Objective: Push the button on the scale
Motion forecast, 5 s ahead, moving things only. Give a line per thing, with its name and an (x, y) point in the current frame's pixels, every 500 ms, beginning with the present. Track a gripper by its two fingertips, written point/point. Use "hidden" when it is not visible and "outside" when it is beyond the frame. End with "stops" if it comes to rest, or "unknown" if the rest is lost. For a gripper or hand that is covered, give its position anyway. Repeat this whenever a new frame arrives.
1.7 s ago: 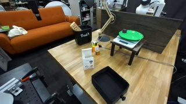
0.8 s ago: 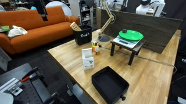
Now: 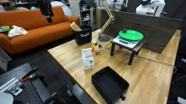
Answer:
gripper: (51, 21)/(52, 16) (67, 21)/(71, 16) (67, 22)/(72, 16) (74, 21)/(80, 15) (95, 19)/(101, 13) (99, 20)/(105, 14) (103, 21)/(110, 15) (118, 24)/(125, 17) (119, 27)/(126, 20) (120, 28)/(127, 22) (124, 33)/(130, 29)

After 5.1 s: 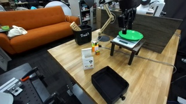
gripper: (125, 34)/(130, 30) (128, 35)/(129, 35) (131, 37)/(131, 37) (131, 39)/(131, 39) (128, 41)/(128, 41) (128, 42)/(128, 42) (128, 42)/(128, 42) (129, 43)/(129, 43) (130, 43)/(131, 43) stops

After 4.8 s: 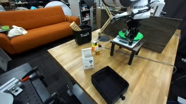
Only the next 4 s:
gripper: (131, 45)/(131, 45) (130, 45)/(130, 45) (130, 45)/(130, 45) (130, 45)/(130, 45) (131, 45)/(131, 45) (135, 41)/(135, 41) (133, 36)/(133, 36) (126, 33)/(126, 33) (121, 34)/(123, 32)

